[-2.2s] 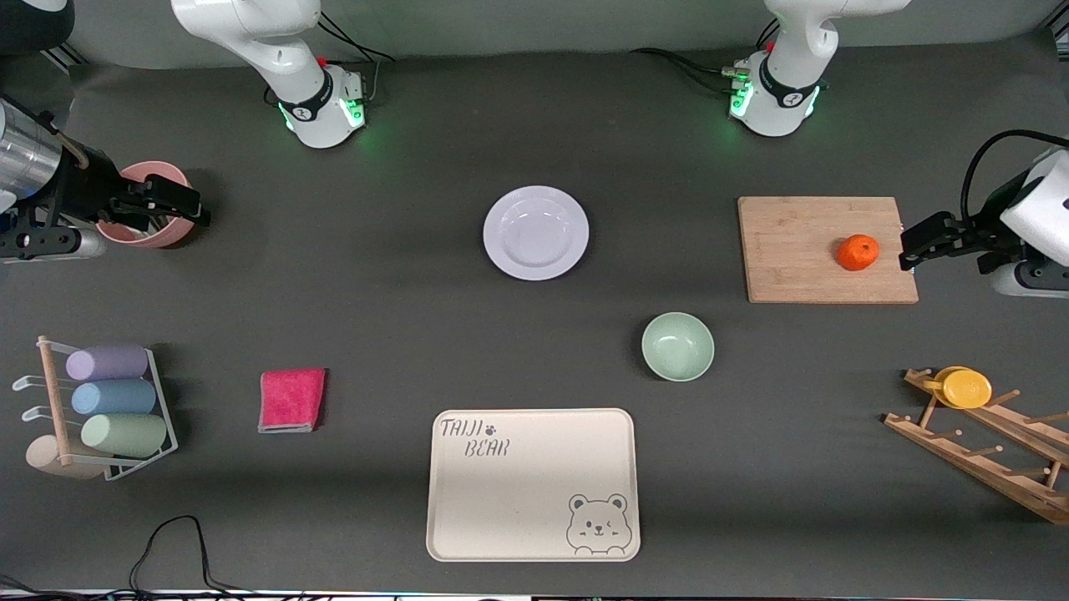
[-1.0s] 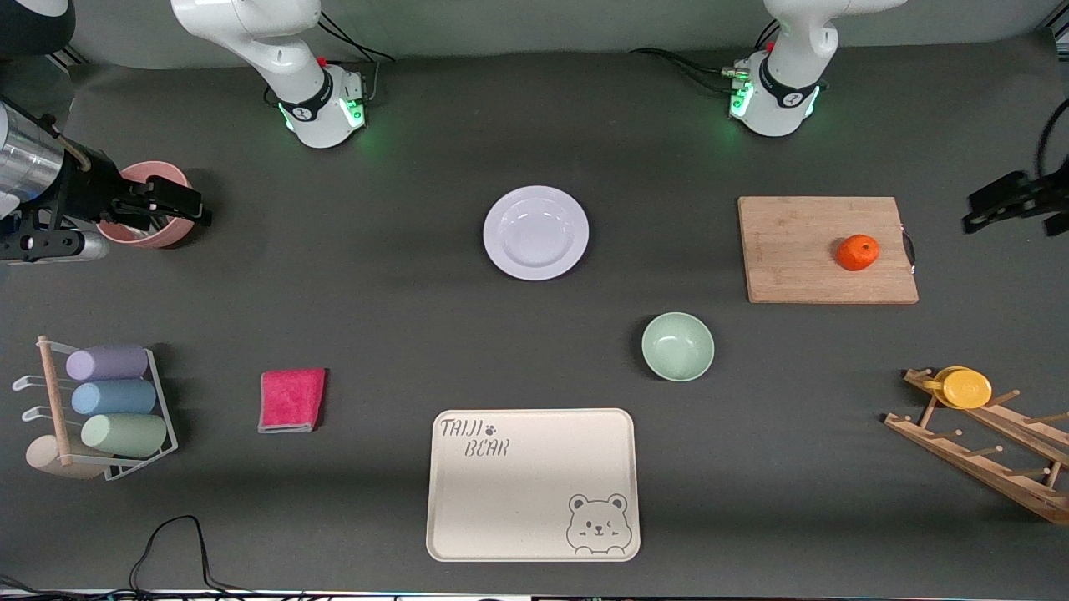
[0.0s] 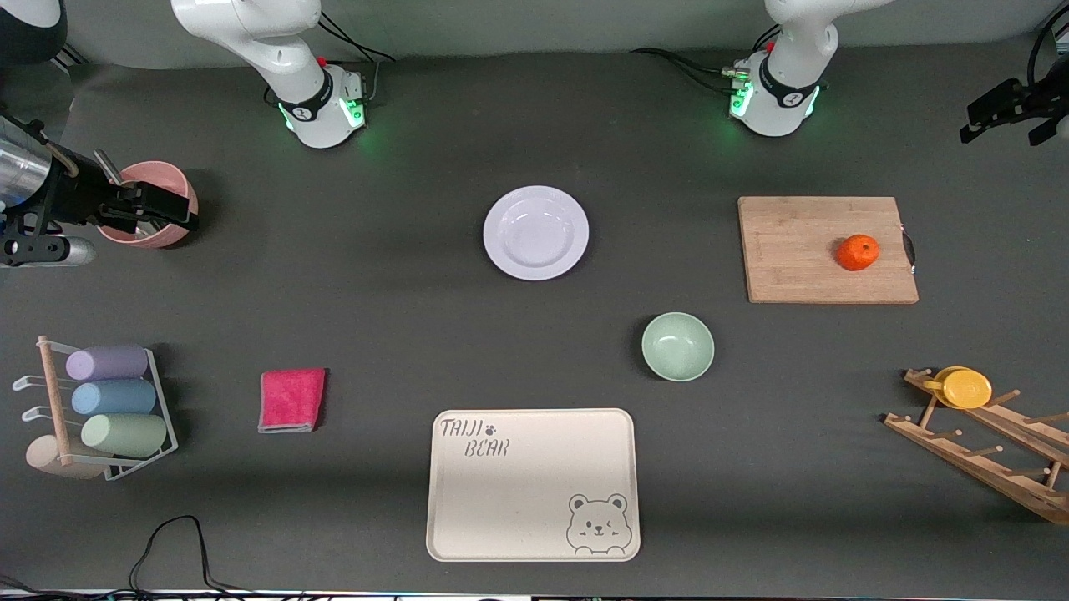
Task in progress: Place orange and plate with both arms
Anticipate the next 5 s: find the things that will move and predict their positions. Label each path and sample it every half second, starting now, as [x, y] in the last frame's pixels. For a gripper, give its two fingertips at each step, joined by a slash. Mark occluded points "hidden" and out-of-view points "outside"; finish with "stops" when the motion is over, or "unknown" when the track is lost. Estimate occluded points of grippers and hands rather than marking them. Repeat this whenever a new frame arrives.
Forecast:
orange: [857, 252] [857, 252] [857, 252] [857, 252] [857, 252] [857, 253] [857, 254] [869, 251] [905, 242] [956, 223] [1036, 185]
robot's left gripper: [968, 137]/[1033, 139] [920, 179]/[977, 183] [881, 217]/[932, 224] [859, 229]/[906, 237] [845, 238]/[890, 246] [842, 243]/[886, 250] [840, 242]/[883, 249] [843, 244]/[874, 248] [859, 240]/[890, 244] [944, 203]/[985, 207] [1021, 166]/outside

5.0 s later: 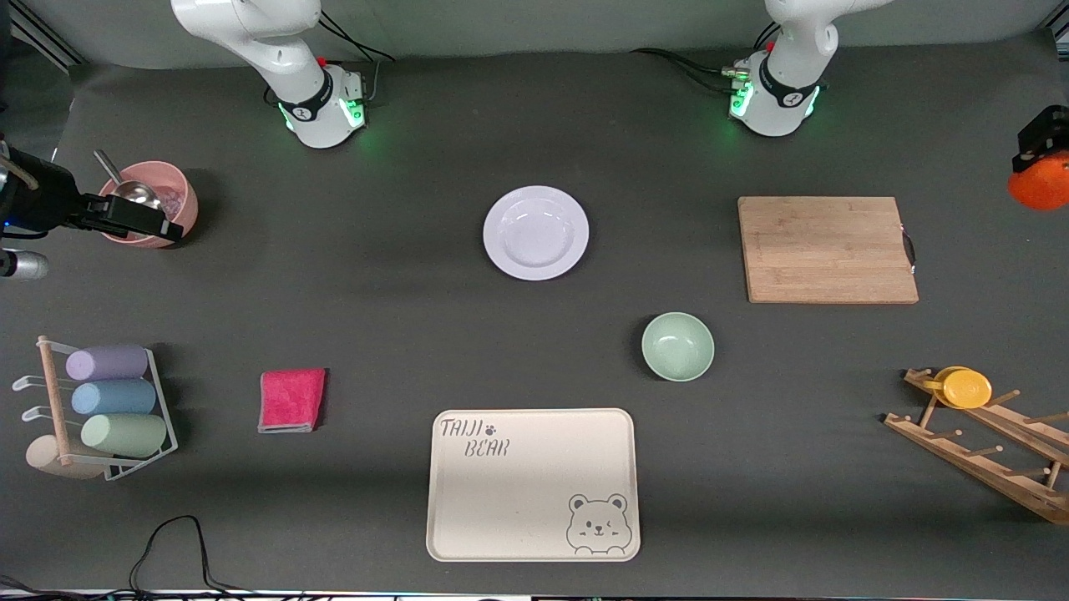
orange: [1042, 182] [846, 195] [662, 187] [569, 186] [545, 229] [542, 239] stops
robot's left gripper: [1018, 169]/outside [850, 207]/[901, 211] [630, 175]/[675, 177] [536, 157]/[577, 158] [526, 226]/[561, 226] [519, 231]/[550, 230] [524, 233]/[553, 233] [516, 232]/[558, 232] [540, 198]/[591, 194] [723, 203]/[792, 198] [938, 237]/[1013, 238]
robot's right gripper: [130, 231]/[180, 236] [155, 227]/[192, 230] [188, 230]/[205, 232] [233, 247]/[241, 240] [287, 263]/[287, 250] [319, 253]/[317, 243] [327, 242]/[325, 235] [351, 240]/[351, 234] [392, 250]/[393, 242] [420, 251]/[422, 238] [436, 245]/[439, 230]

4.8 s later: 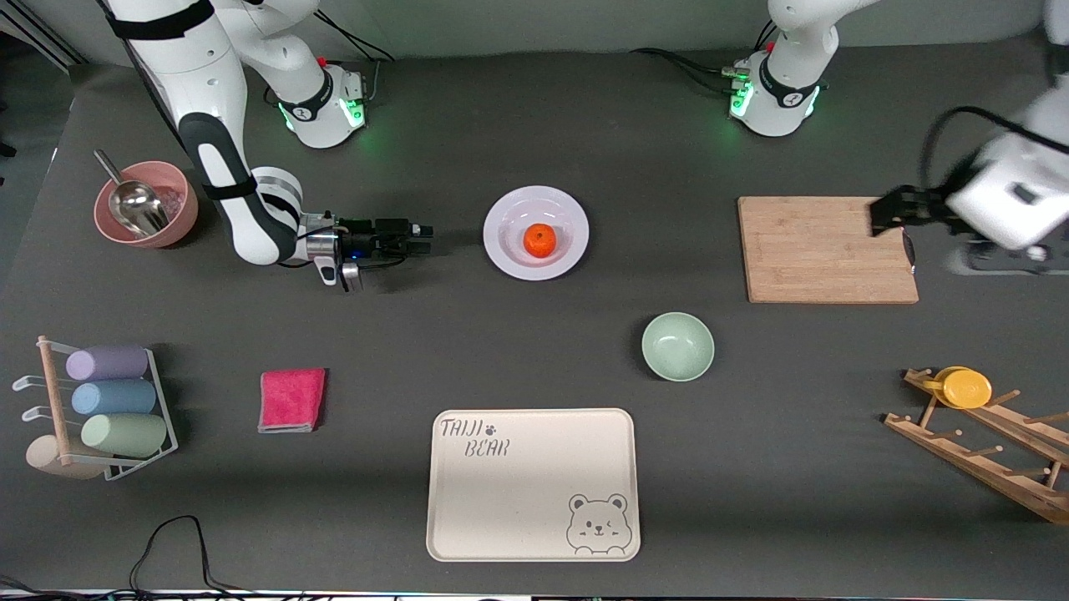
robot's left gripper: [869, 231]/[943, 229] [978, 247]/[1053, 246] [967, 254]/[1043, 256] [940, 263]/[1018, 265] [935, 255]/[1011, 256] [926, 253]/[1000, 256] stops
robot's right gripper: [430, 247]/[433, 233] [443, 241]/[445, 225] [457, 239]/[459, 221] [466, 245]/[468, 223] [473, 248]/[475, 224] [484, 244]/[486, 220] [485, 246]/[488, 222] [491, 249]/[494, 226] [494, 250]/[497, 232] [495, 247]/[497, 240] [497, 244]/[497, 243]

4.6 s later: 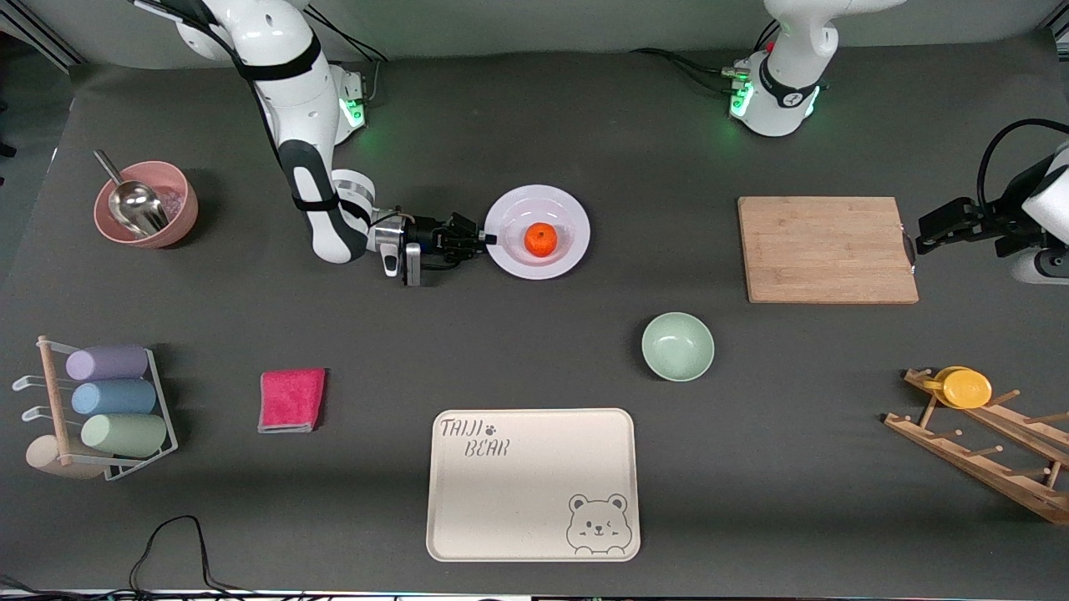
orange: [540, 240] [540, 230] [540, 220] [542, 215] [543, 211] [531, 232] [515, 289] [504, 371] [506, 449] [517, 458] [530, 463]
pale lavender plate: [538, 232] [539, 232] [539, 232] [540, 229] [541, 226] [527, 249] [511, 307] [496, 388] [496, 462] [508, 471] [521, 475]
robot's right gripper: [495, 247]/[497, 240] [497, 244]/[497, 243] [497, 245]/[497, 244] [498, 243]/[499, 242] [501, 239]/[501, 238] [483, 258]/[483, 257] [457, 317]/[456, 317] [441, 401]/[441, 400] [438, 470]/[438, 470] [452, 488]/[452, 488] [468, 484]/[468, 484]

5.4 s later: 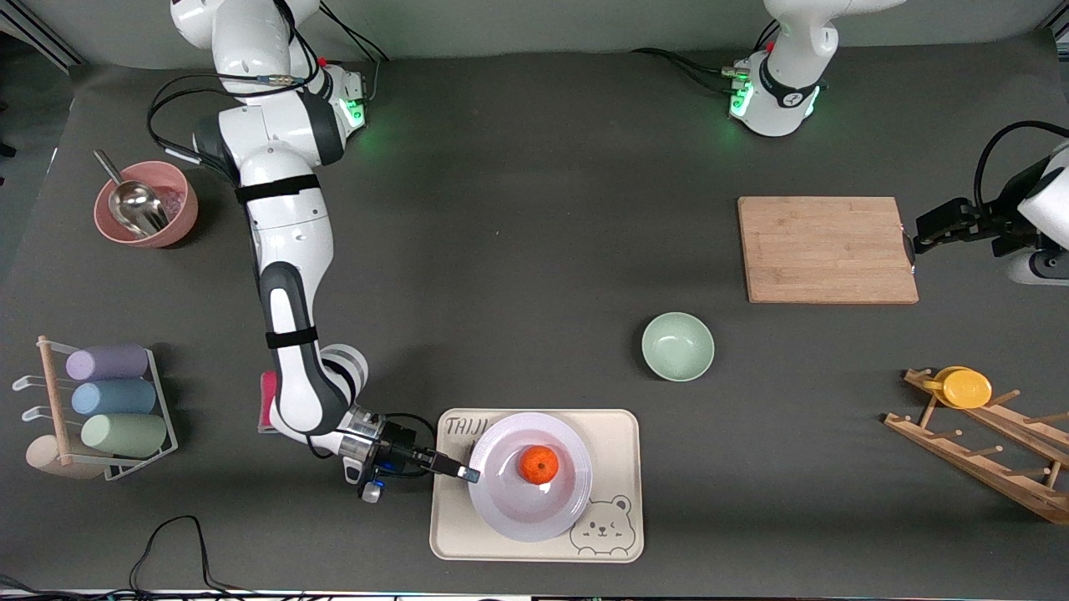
robot's right gripper: [478, 479]/[478, 479] [482, 475]/[484, 475] [474, 475]/[478, 476] [450, 480]/[454, 479] [411, 441]/[415, 439] [372, 340]/[377, 332] [318, 268]/[337, 254] [242, 237]/[283, 236] [166, 210]/[220, 211] [149, 219]/[207, 223] [135, 226]/[194, 231]

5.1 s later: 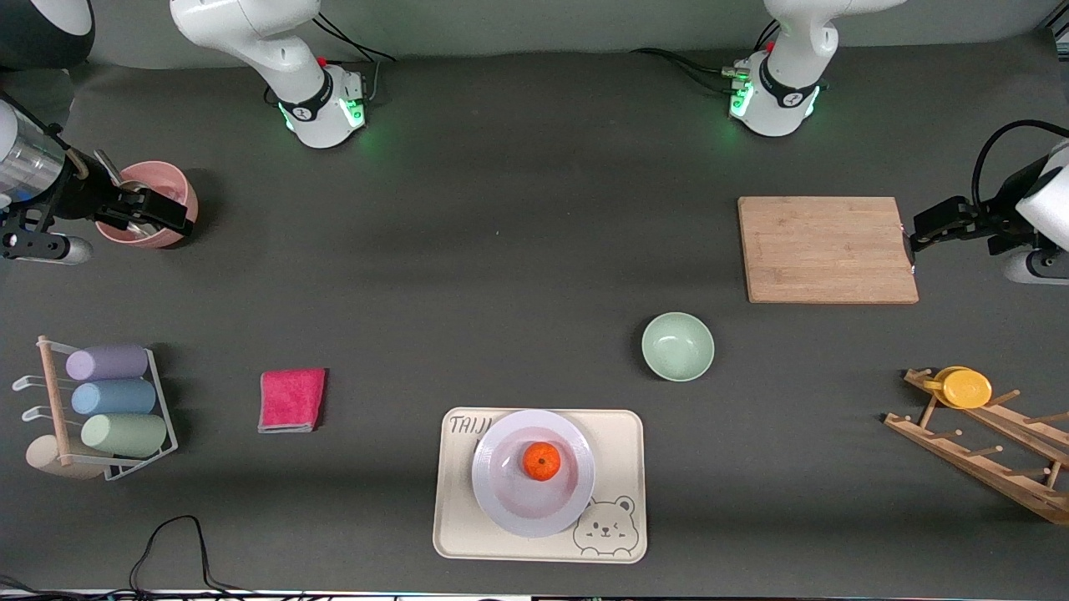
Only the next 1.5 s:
robot's right gripper: [130, 224]/[188, 230] [128, 223]/[185, 226] [126, 244]/[184, 247] [121, 251]/[178, 254]

